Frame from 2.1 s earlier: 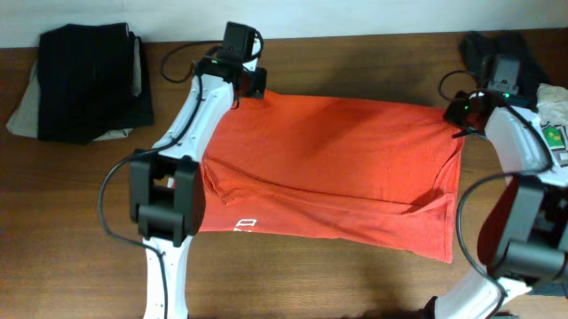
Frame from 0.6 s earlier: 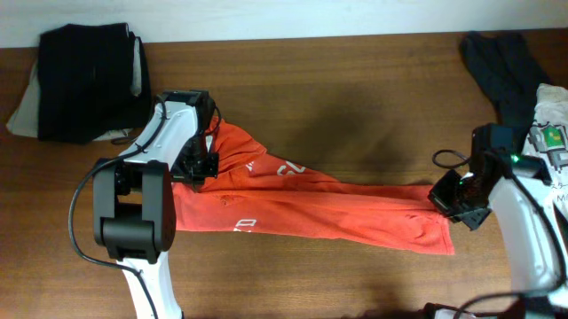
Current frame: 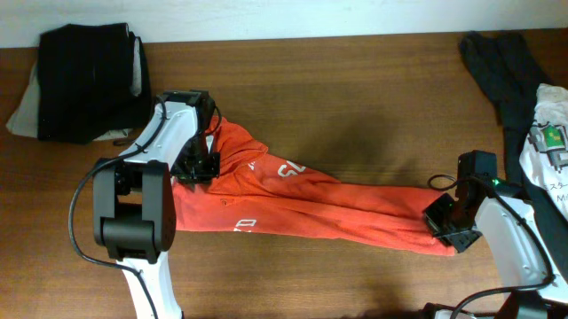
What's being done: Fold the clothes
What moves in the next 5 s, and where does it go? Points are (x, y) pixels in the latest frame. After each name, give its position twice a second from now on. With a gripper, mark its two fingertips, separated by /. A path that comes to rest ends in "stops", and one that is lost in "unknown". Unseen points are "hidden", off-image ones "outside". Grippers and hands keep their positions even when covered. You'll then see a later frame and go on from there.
orange-red T-shirt with white lettering: (295, 201) (295, 201) (296, 202) (294, 202) (290, 201) (286, 200) (272, 197) (272, 197) (272, 198) (260, 201) (252, 198)
robot's left gripper: (194, 192)/(207, 192) (196, 157)/(203, 157) (241, 160)/(258, 162) (233, 152)/(255, 158) (232, 167)/(250, 174) (227, 165)/(227, 165) (212, 162)/(212, 162) (211, 161)/(211, 161) (207, 163)/(207, 163) (174, 164)/(174, 164) (159, 138)/(166, 137)
robot's right gripper: (430, 228)/(439, 237) (440, 189)/(472, 217) (419, 208)/(427, 213) (416, 209)/(424, 214) (416, 209)/(424, 214) (416, 208)/(424, 213) (412, 204)/(418, 207) (367, 194)/(372, 196) (372, 210)/(376, 211) (375, 210)/(378, 211) (378, 210)/(382, 211)

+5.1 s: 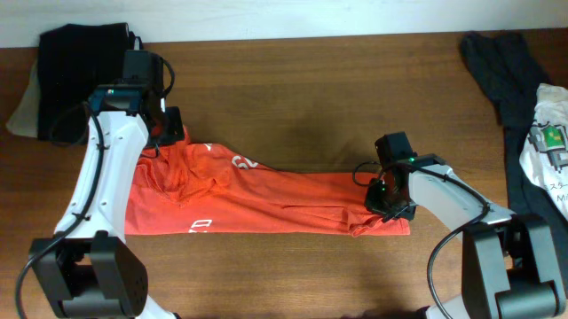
orange-red T-shirt with white lettering: (250, 197) (267, 197) (273, 198) stops
robot's left gripper: (159, 139)/(166, 138) (159, 145)/(167, 144) (197, 159)/(221, 155) (211, 162)/(214, 161) (206, 164)/(211, 164) (201, 165)/(203, 165) (195, 168)/(203, 167) (194, 161)/(205, 160) (195, 161)/(203, 160) (195, 162)/(204, 161) (197, 168)/(205, 167)
robot's right gripper: (378, 210)/(382, 211) (412, 207)/(414, 208) (417, 204)/(419, 205) stops

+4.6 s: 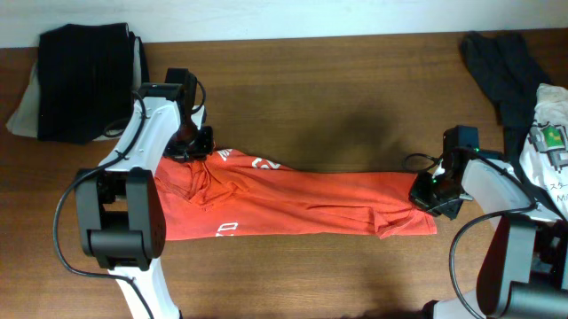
orange-red T-shirt with white lettering: (273, 199) (273, 199) (271, 199) (269, 198) (255, 200) (255, 200) (255, 200) (255, 200) (255, 200) (262, 200) (290, 198)
robot's left gripper: (195, 161)/(204, 160) (197, 169)/(205, 169) (192, 167)/(192, 167) (151, 186)/(151, 186) (121, 206)/(122, 206) (111, 203)/(154, 184) (129, 190)/(169, 170) stops
robot's right gripper: (416, 206)/(419, 207) (416, 206)/(419, 207) (417, 206)/(418, 207) (418, 205)/(419, 205) (425, 194)/(425, 194) (422, 166)/(458, 189) (388, 194)/(419, 208) (369, 194)/(401, 205) (395, 182)/(426, 196) (381, 196)/(391, 200) (442, 180)/(443, 180)

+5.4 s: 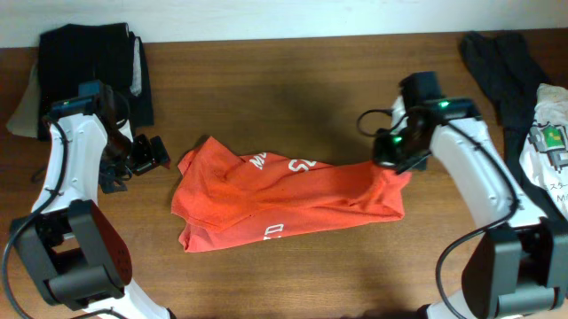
orange-red T-shirt with white lettering: (280, 195) (277, 195) (275, 195) (280, 194) (298, 191) (296, 191) (284, 192) (292, 191) (304, 191) stops
robot's left gripper: (130, 188)/(169, 168) (130, 188)/(169, 168) (130, 188)/(169, 168) (131, 188)/(170, 167) (131, 188)/(170, 167) (138, 185)/(178, 166) (146, 183)/(185, 165) stops
robot's right gripper: (379, 163)/(379, 163) (327, 180)/(335, 181) (345, 173)/(382, 180) (352, 196)/(384, 202) (382, 203)/(382, 204) (375, 177)/(375, 177) (330, 188)/(330, 188) (372, 172)/(373, 172) (401, 173)/(428, 182) (339, 182)/(369, 176) (340, 190)/(354, 186)

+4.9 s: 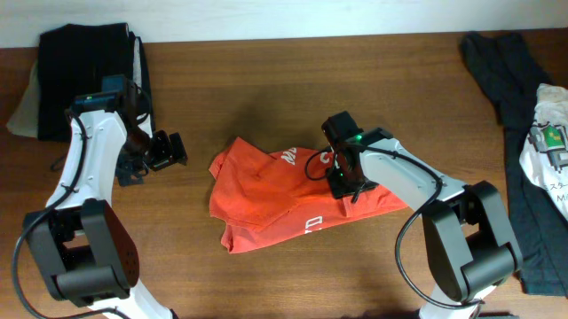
orange-red T-shirt with white lettering: (306, 191) (306, 191) (305, 191) (301, 191) (297, 191) (300, 191) (301, 191) (301, 191) (301, 191) (305, 191) (247, 180)
robot's left gripper: (146, 181)/(185, 164) (146, 181)/(185, 164) (146, 181)/(185, 164) (146, 181)/(185, 163) (146, 181)/(185, 163) (146, 181)/(186, 163) (154, 179)/(194, 163) (165, 188)/(203, 172) (207, 200)/(235, 186) (240, 205)/(252, 199) (180, 160)/(180, 160)
robot's right gripper: (339, 190)/(354, 186) (341, 187)/(353, 184) (345, 181)/(345, 181) (325, 178)/(325, 178) (302, 193)/(316, 190) (310, 160)/(336, 158) (314, 178)/(322, 178) (324, 136)/(365, 136) (416, 116)/(458, 133) (413, 119)/(455, 135) (404, 124)/(446, 137)

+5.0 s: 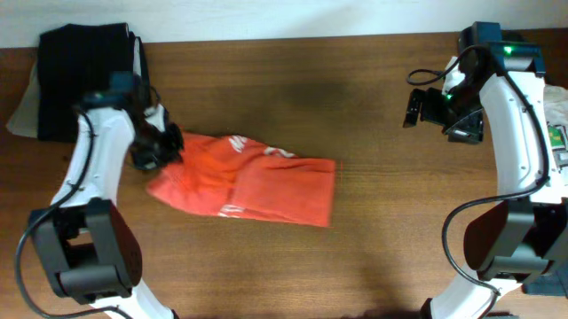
orange-red T-shirt with white lettering: (247, 180) (240, 175) (264, 184) (266, 184) (266, 184) (266, 184) (266, 184) (266, 184) (273, 183) (281, 181) (289, 179)
robot's left gripper: (180, 160)/(180, 160) (216, 144)/(216, 144) (283, 183)/(283, 183) (283, 186)/(310, 194) (304, 154)/(329, 163) (233, 140)/(260, 137) (259, 160)/(285, 154) (259, 165)/(283, 156) (286, 154)/(286, 154) (320, 145)/(320, 145) (332, 169)/(356, 169)
robot's right gripper: (404, 124)/(446, 137) (387, 130)/(428, 140) (376, 150)/(415, 160) (373, 147)/(411, 158) (372, 146)/(410, 156) (372, 142)/(410, 152) stops

